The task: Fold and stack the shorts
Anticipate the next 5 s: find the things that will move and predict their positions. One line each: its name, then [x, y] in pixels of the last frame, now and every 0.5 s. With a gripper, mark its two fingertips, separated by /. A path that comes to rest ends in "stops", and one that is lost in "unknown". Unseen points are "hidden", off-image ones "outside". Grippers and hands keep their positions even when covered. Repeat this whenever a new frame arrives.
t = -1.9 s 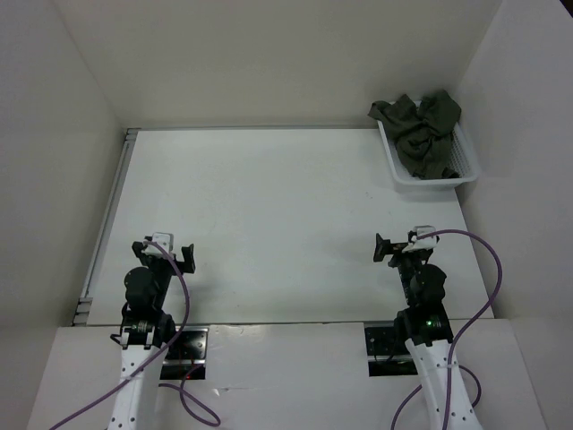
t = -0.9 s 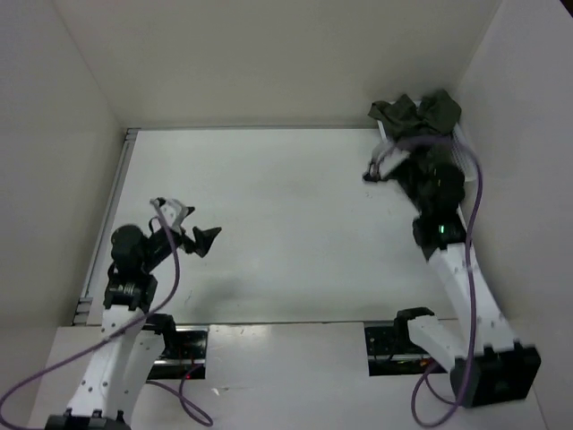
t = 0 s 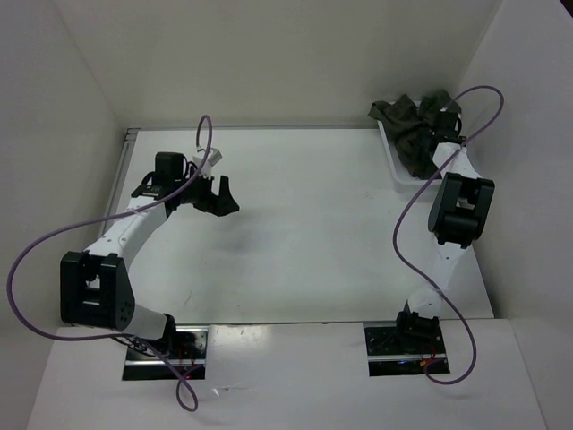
dark green shorts: [421, 133] [420, 133] [418, 101] [368, 78] [291, 212] [285, 224] [285, 224] [285, 223] [286, 220] [311, 189] [303, 177]
robot's left gripper: [219, 200]/[239, 207] [221, 200]/[240, 207] [208, 184]/[231, 195] [175, 170]/[204, 181] [184, 191]/[211, 203] [255, 262]/[269, 284] [265, 288]/[275, 311] [275, 297]/[275, 297] [273, 288]/[273, 288] [237, 180]/[237, 180] [168, 126]/[168, 126]
robot's right gripper: [420, 160]/[447, 166] [428, 171]/[428, 171] [433, 84]/[434, 85] [398, 5]/[400, 5] [333, 150]/[353, 152] [348, 183]/[370, 180] [349, 190]/[370, 186] [345, 195]/[365, 194] [349, 195]/[349, 195] [376, 139]/[376, 139] [382, 136]/[382, 136]

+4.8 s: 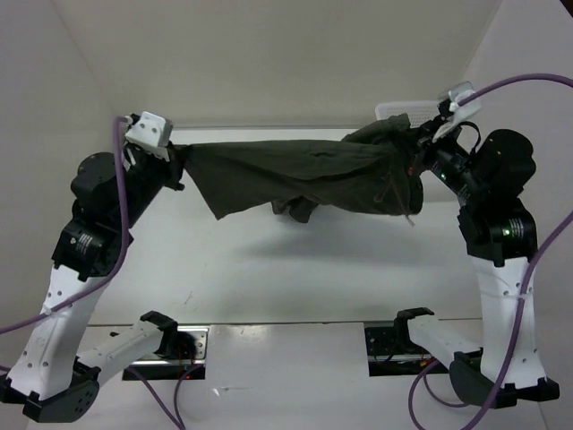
dark green shorts: [309, 174] [294, 183] [294, 179] [303, 172] [305, 173] [305, 173] [305, 173] [299, 177] [292, 183] stops
robot's left gripper: [190, 145]/[190, 145] [179, 112]/[179, 112] [219, 156]/[219, 156] [216, 105]/[236, 109] [229, 168]/[249, 174] [243, 200]/[261, 206] [253, 209]/[253, 209] [243, 164]/[243, 164] [243, 160]/[254, 163] [232, 177]/[248, 183] [230, 210]/[245, 216]
robot's right gripper: [391, 130]/[391, 130] [372, 123]/[372, 123] [351, 156]/[351, 156] [349, 113]/[370, 123] [358, 151]/[383, 155] [361, 183]/[386, 182] [363, 195]/[371, 195] [365, 192]/[366, 192] [359, 198]/[360, 198] [356, 201]/[368, 197] [358, 197]/[373, 192]

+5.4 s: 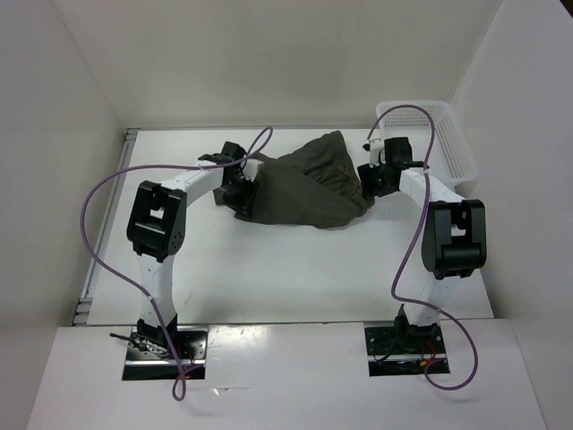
dark green shorts: [293, 185] [295, 188] [292, 212] [285, 248] [285, 251] [285, 251] [285, 251] [284, 246] [281, 191] [285, 195] [290, 214]
robot's left gripper: [241, 212]/[251, 216] [245, 218]/[245, 218] [217, 266]/[217, 266] [203, 285]/[210, 291] [198, 214]/[210, 217] [208, 191]/[222, 192] [216, 197]/[219, 197] [216, 184]/[216, 184] [216, 145]/[216, 145] [211, 147]/[211, 147] [217, 237]/[217, 237]
robot's right gripper: [363, 196]/[379, 191] [367, 209]/[367, 209] [371, 230]/[371, 230] [376, 270]/[379, 251] [341, 195]/[359, 172] [340, 183]/[360, 177] [337, 192]/[349, 187] [340, 181]/[340, 181] [347, 153]/[347, 153] [347, 156]/[347, 156] [353, 228]/[360, 222]

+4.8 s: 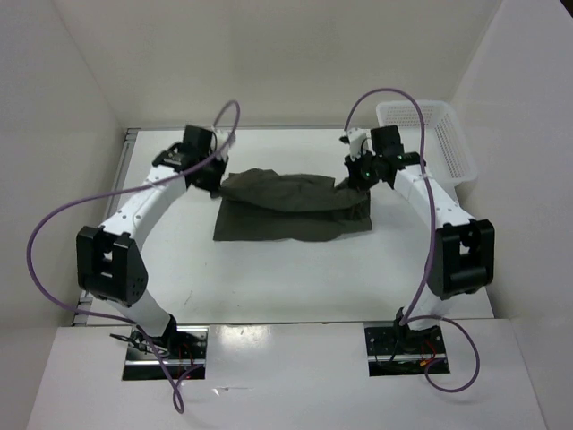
dark green shorts: [292, 207] [288, 224] [288, 225] [291, 218] [288, 212] [285, 219] [289, 230] [286, 233] [284, 236] [282, 225] [281, 221]
robot's left gripper: [219, 187]/[219, 187] [219, 236]/[219, 236] [219, 236]/[219, 236] [221, 206]/[221, 206] [228, 173]/[228, 173] [216, 222]/[216, 222] [225, 246]/[225, 246] [223, 259]/[229, 264] [238, 235]/[243, 238] [217, 211]/[222, 212] [231, 200]/[237, 203]
robot's right gripper: [350, 185]/[350, 185] [351, 225]/[363, 215] [354, 227]/[361, 222] [353, 205]/[353, 205] [359, 185]/[359, 185] [365, 204]/[365, 204] [372, 213]/[372, 213] [374, 210]/[390, 196] [337, 223]/[337, 223] [349, 223]/[349, 223] [304, 203]/[304, 203]

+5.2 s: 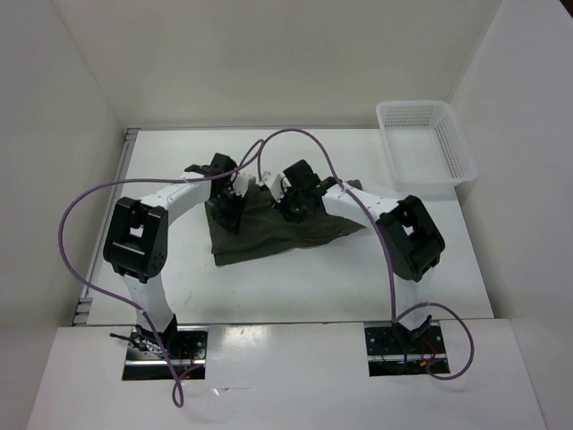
dark green shorts: [281, 221] [283, 224] [285, 227] [287, 230] [290, 236] [287, 235] [286, 233] [286, 233] [286, 233] [293, 230] [297, 230]
robot's left gripper: [232, 230]/[238, 232] [229, 251]/[234, 252] [234, 242]/[241, 245] [254, 256]/[260, 259] [256, 270]/[261, 275] [250, 267]/[256, 273] [247, 265]/[252, 271] [201, 219]/[216, 220] [203, 243]/[218, 239] [218, 249]/[231, 242] [235, 253]/[236, 252]
robot's right gripper: [286, 219]/[286, 219] [300, 247]/[300, 247] [307, 246]/[307, 246] [328, 218]/[328, 218] [350, 205]/[363, 201] [348, 222]/[369, 219] [348, 222]/[361, 221] [352, 222]/[368, 218] [353, 219]/[370, 215] [356, 198]/[376, 192] [358, 192]/[378, 185]

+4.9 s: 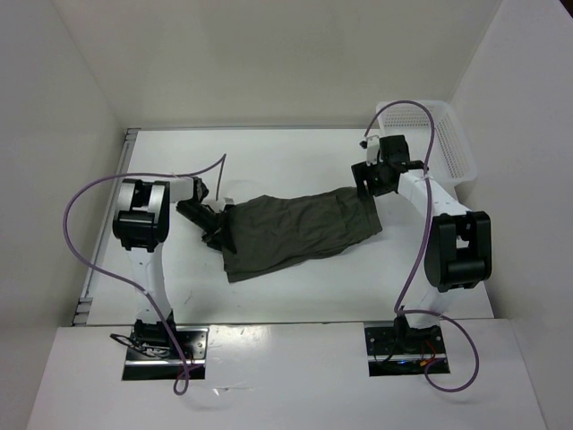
dark green shorts: [298, 230] [293, 227] [271, 209] [275, 203] [287, 203] [299, 207] [300, 207] [300, 207] [300, 207] [301, 211] [299, 213]
robot's left gripper: [234, 254]/[237, 252] [229, 241]/[229, 241] [222, 193]/[222, 193] [263, 179]/[263, 179] [296, 186]/[296, 186] [328, 211]/[333, 213] [343, 176]/[353, 189] [273, 165]/[289, 171] [254, 192]/[276, 205] [261, 205]/[282, 218] [265, 228]/[268, 230]
robot's right gripper: [358, 195]/[379, 188] [348, 205]/[352, 203] [320, 217]/[320, 217] [296, 196]/[298, 195] [332, 188]/[334, 187] [337, 201]/[340, 200] [361, 177]/[367, 176] [336, 170]/[351, 164] [305, 183]/[322, 178] [301, 196]/[317, 192] [315, 195]/[315, 195]

